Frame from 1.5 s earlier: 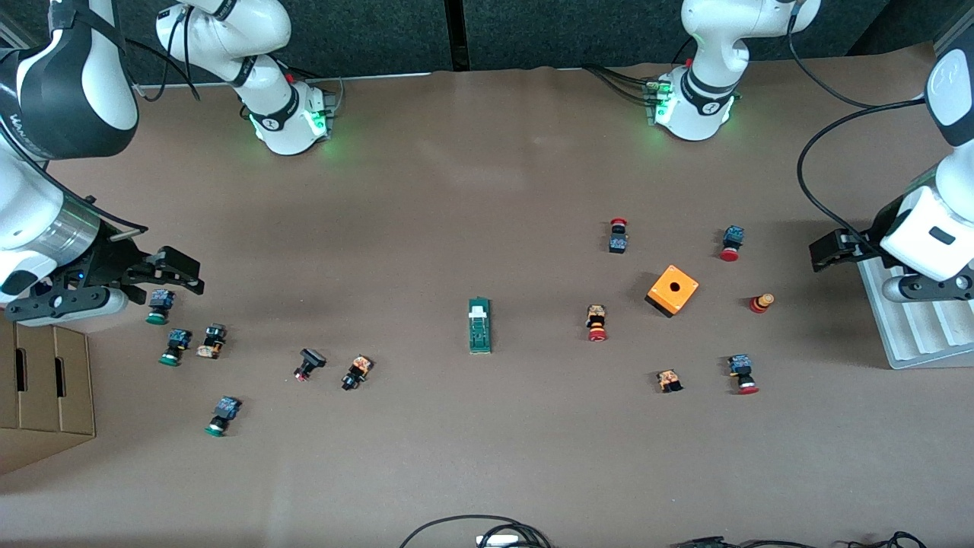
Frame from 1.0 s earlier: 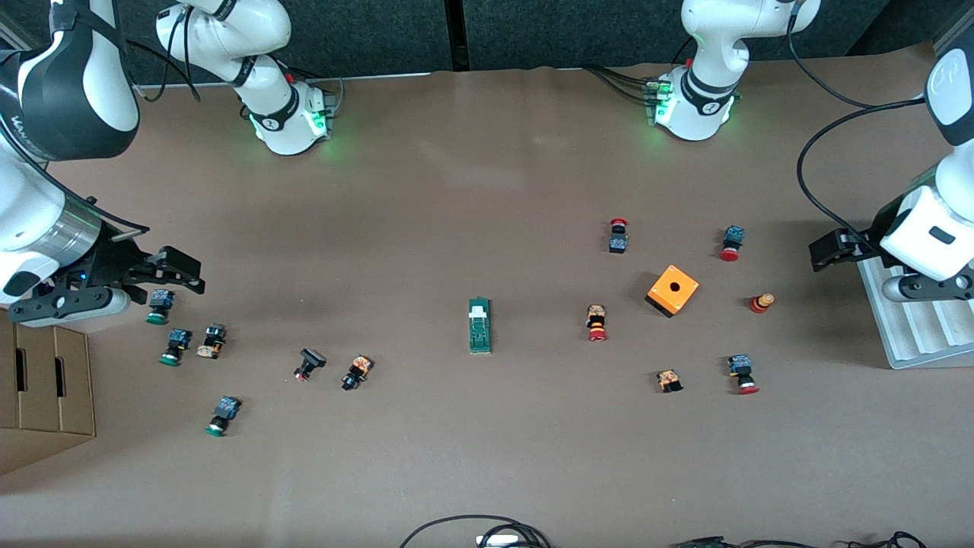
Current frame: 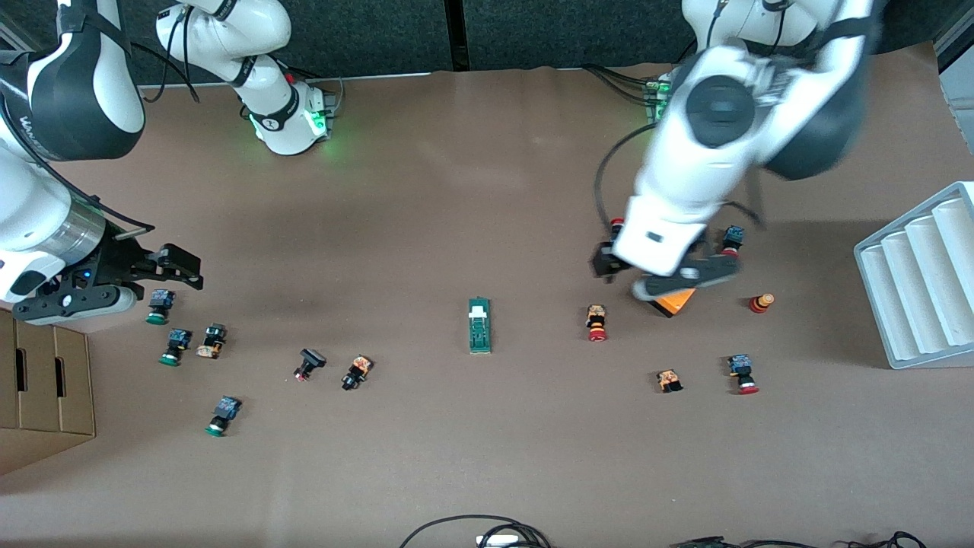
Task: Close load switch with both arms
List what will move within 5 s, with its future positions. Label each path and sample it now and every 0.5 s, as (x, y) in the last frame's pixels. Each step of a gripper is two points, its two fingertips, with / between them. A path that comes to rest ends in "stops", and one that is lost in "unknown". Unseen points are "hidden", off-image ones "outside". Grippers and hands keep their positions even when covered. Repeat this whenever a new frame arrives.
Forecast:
robot's left gripper: (610, 279)/(663, 265) (532, 288)/(579, 271) (491, 283)/(532, 263) (466, 284)/(504, 268) (447, 281)/(485, 269) (459, 284)/(496, 275) (461, 291)/(497, 284) (464, 296)/(501, 289) (465, 302)/(502, 294) stops
robot's right gripper: (147, 297)/(201, 288) (147, 296)/(201, 287) (149, 297)/(203, 288) (154, 297)/(206, 288) (162, 299)/(214, 290) (178, 303)/(228, 293) (174, 317)/(221, 310) (227, 340)/(263, 354) (321, 328)/(343, 361) (427, 319)/(438, 357) (466, 308)/(473, 344)

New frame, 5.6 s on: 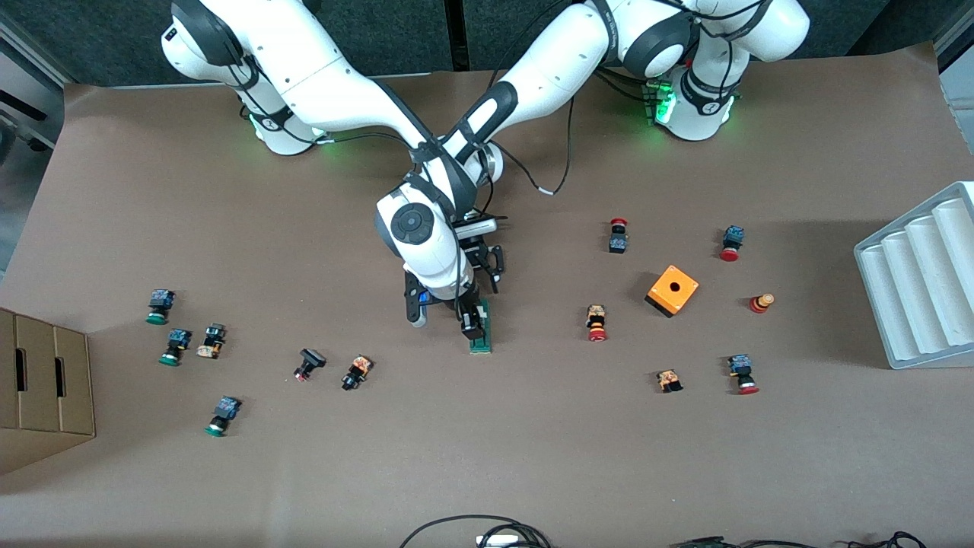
robot's right gripper: (479, 307)/(483, 335) (482, 300)/(486, 327) (483, 302)/(487, 326) (483, 306)/(488, 328) (475, 307)/(480, 327) (476, 308)/(480, 327) (478, 309)/(482, 326) (480, 310)/(482, 321) (480, 322)/(481, 333) stops

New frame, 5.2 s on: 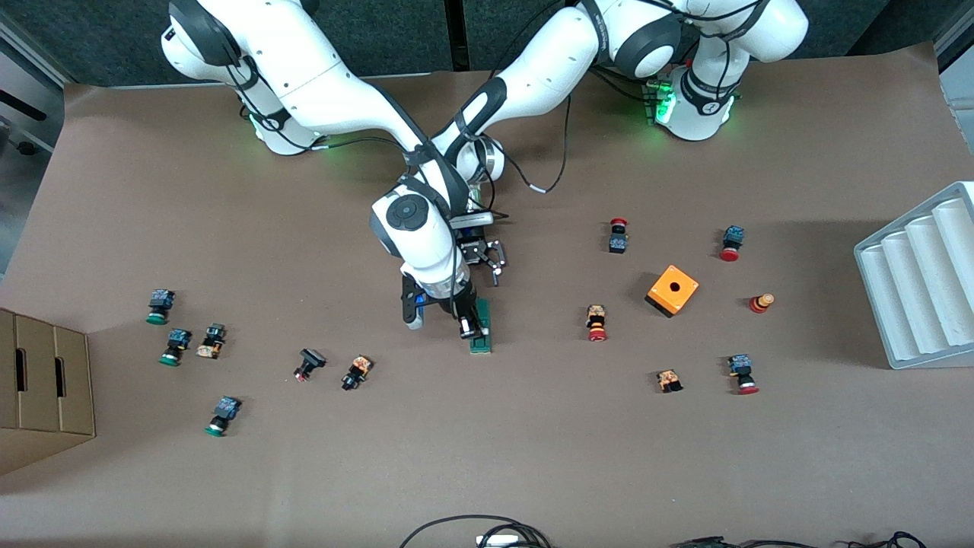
robot's right gripper: (480, 329)/(481, 338) (479, 336)/(480, 350) (479, 339)/(481, 352) (479, 341)/(481, 354) (479, 342)/(481, 354) (479, 346)/(480, 357) (479, 348)/(480, 359) (456, 352)/(457, 385) (341, 343)/(355, 385) (214, 315)/(248, 341) (124, 302)/(171, 308)

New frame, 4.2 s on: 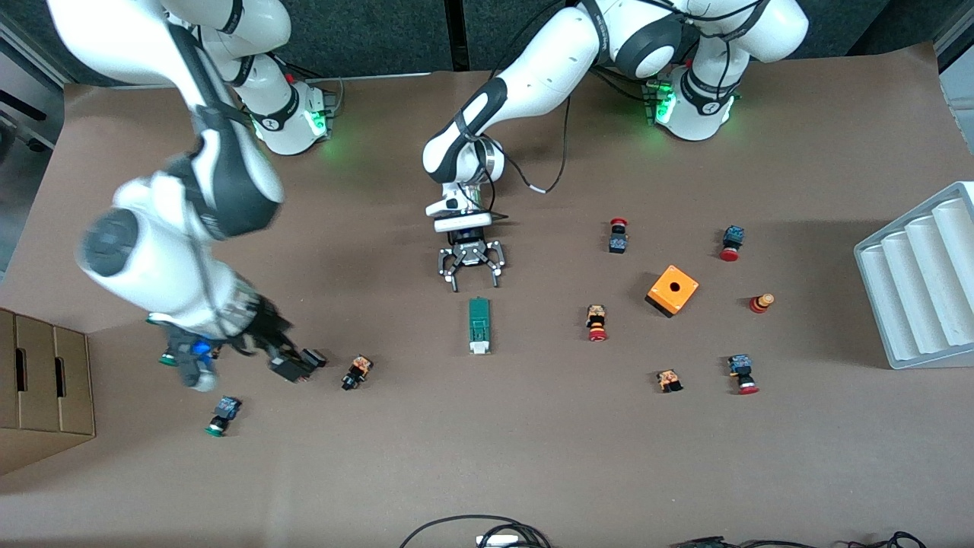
robot's left gripper: (458, 295)/(495, 289) (464, 295)/(500, 286) (470, 294)/(507, 284) (483, 303)/(524, 301) (527, 298)/(575, 306) (599, 292)/(655, 311) (678, 285)/(740, 304) (822, 253)/(889, 262) (856, 234)/(923, 240) (839, 238)/(906, 246) (840, 238)/(908, 246)
robot's right gripper: (288, 332)/(310, 371) (177, 307)/(218, 325) (95, 297)/(143, 300) (67, 291)/(117, 291) (65, 293)/(115, 293) (56, 293)/(107, 293) (51, 292)/(105, 292) stops

